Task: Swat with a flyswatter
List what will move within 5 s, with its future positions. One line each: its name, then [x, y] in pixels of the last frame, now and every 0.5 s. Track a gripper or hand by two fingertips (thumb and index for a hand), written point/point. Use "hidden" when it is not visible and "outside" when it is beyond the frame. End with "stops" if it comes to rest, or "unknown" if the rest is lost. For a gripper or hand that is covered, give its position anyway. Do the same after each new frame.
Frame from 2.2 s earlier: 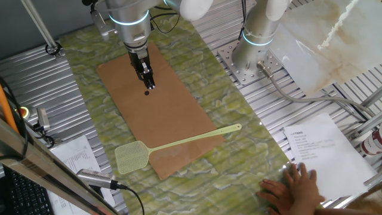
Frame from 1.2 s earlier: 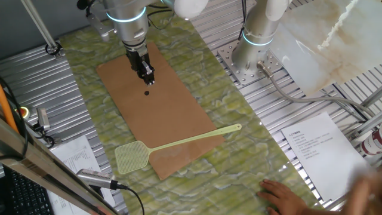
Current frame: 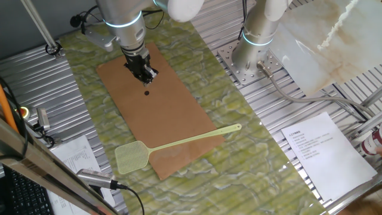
bottle with red and white label: [372, 145] [380, 159] hidden hidden hidden hidden hidden hidden hidden hidden hidden
gripper: [147, 86]/[145, 84] [147, 86]/[145, 85] [147, 86]/[145, 84] [147, 86]/[147, 86] [150, 93]/[150, 93] [152, 92]/[152, 92] [163, 94]/[163, 94] [165, 96]/[165, 96] [170, 98]/[170, 98] [185, 103]/[185, 103] [189, 105]/[189, 105]

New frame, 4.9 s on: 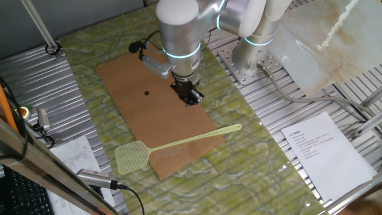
hand on the left: outside outside outside outside outside outside [276, 212]/[260, 198] [269, 209]/[254, 195] stops
hand on the right: outside outside outside outside [375, 148]/[380, 139] outside [278, 200]/[273, 180] [272, 198]/[268, 180] stops
gripper: [189, 105]/[189, 105] [188, 107]/[188, 107] [187, 106]/[187, 106] [190, 110]/[190, 110] [197, 117]/[194, 114] [196, 122]/[193, 118] [197, 127]/[194, 123] [200, 130]/[198, 126] [200, 130]/[198, 126] [202, 133]/[199, 128] [201, 139]/[197, 131]

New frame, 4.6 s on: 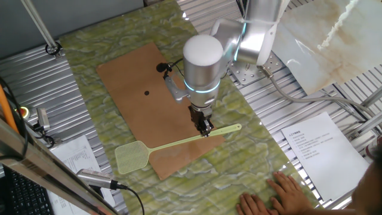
hand on the left: [270, 209]/[253, 195] [270, 209]/[253, 195] [270, 209]/[253, 195] [270, 209]/[253, 195] [270, 209]/[253, 195] [270, 209]/[253, 195] [270, 209]/[253, 195] [270, 209]/[253, 195] [270, 209]/[253, 195] [270, 209]/[253, 195] [252, 194]/[236, 181]
gripper: [203, 135]/[198, 127] [201, 139]/[196, 131] [200, 139]/[196, 131] [201, 139]/[197, 131] [201, 138]/[197, 130] [198, 137]/[195, 132] [199, 139]/[194, 130] [199, 137]/[197, 133] [199, 136]/[198, 134] [198, 130]/[197, 128] [193, 116]/[191, 115]

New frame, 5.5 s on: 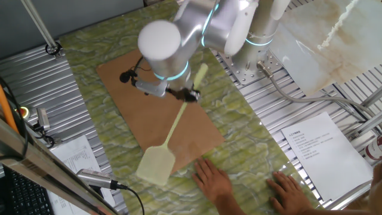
light green flyswatter: [170, 133] [175, 122] [178, 121] [180, 119] [181, 119] [180, 111] [179, 103] [178, 97] [174, 91] [170, 82] [172, 79]
brown cardboard with black dot: [159, 109] [159, 109] [162, 113] [165, 117] [168, 120] [168, 120] [168, 120] [167, 119] [166, 119] [168, 122] [163, 115]
hand on the left: [221, 170]/[207, 159] [220, 159]/[203, 150] [225, 164]/[206, 155] [229, 169]/[210, 160] [232, 173]/[213, 164] [232, 172]/[213, 163] [231, 172]/[213, 163] [229, 169]/[212, 161] [228, 169]/[211, 161] [230, 174]/[212, 165] [221, 166]/[204, 157]
gripper: [187, 98]/[184, 97] [179, 87]/[177, 87] [176, 80]/[174, 80] [175, 81]/[173, 81] [177, 85]/[175, 85] [171, 74]/[169, 75] [170, 71]/[168, 71] [169, 71]/[167, 72] [164, 64]/[162, 64] [159, 60]/[157, 60] [158, 54]/[156, 55]

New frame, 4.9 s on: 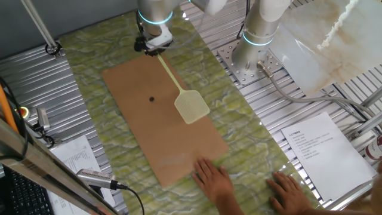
light green flyswatter: [173, 79] [171, 78] [167, 77] [159, 70] [156, 61] [156, 60] [153, 55] [153, 52] [153, 53] [152, 54] [151, 51]
brown cardboard with black dot: [164, 116] [159, 111] [162, 114] [169, 122] [169, 116] [165, 108] [172, 119] [170, 116] [166, 110] [170, 112] [172, 115]
hand on the left: [222, 167]/[205, 158] [218, 161]/[201, 153] [223, 165]/[205, 158] [231, 177]/[212, 167] [226, 172]/[206, 162] [222, 163]/[204, 153] [234, 174]/[215, 165] [233, 167]/[213, 158] [229, 159]/[210, 151] [230, 163]/[211, 154] [233, 169]/[214, 159]
gripper: [158, 55]/[156, 56] [157, 54]/[155, 55] [157, 55]/[155, 55] [154, 50]/[152, 51] [150, 43]/[148, 43] [150, 42]/[148, 43] [147, 34]/[144, 34] stops

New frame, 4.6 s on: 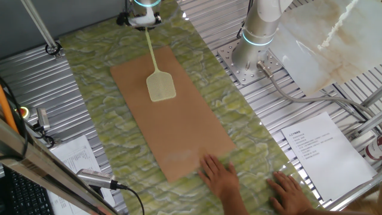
light green flyswatter: [152, 54] [150, 50] [152, 52] [153, 58] [154, 60] [155, 60] [154, 57] [152, 55] [151, 55] [150, 57] [151, 64]
brown cardboard with black dot: [171, 112] [173, 116] [175, 116] [173, 114] [173, 116] [173, 117] [173, 118] [175, 120] [174, 119] [172, 116] [169, 111]
hand on the left: [230, 164]/[211, 154] [234, 170]/[214, 160] [231, 171]/[213, 162] [231, 169]/[213, 159] [232, 170]/[214, 161] [234, 169]/[215, 161] [235, 170]/[216, 161] [236, 173]/[217, 164] [234, 170]/[216, 163] [231, 166]/[214, 160] [227, 162]/[210, 155]
gripper: [147, 32]/[145, 32] [148, 31]/[145, 32] [149, 36]/[147, 36] [148, 38]/[146, 38] [147, 38]/[145, 38] [147, 36]/[145, 36] [146, 35]/[144, 35] [146, 35]/[144, 35] [146, 37]/[144, 37] [147, 39]/[145, 40] [145, 42]/[143, 42]

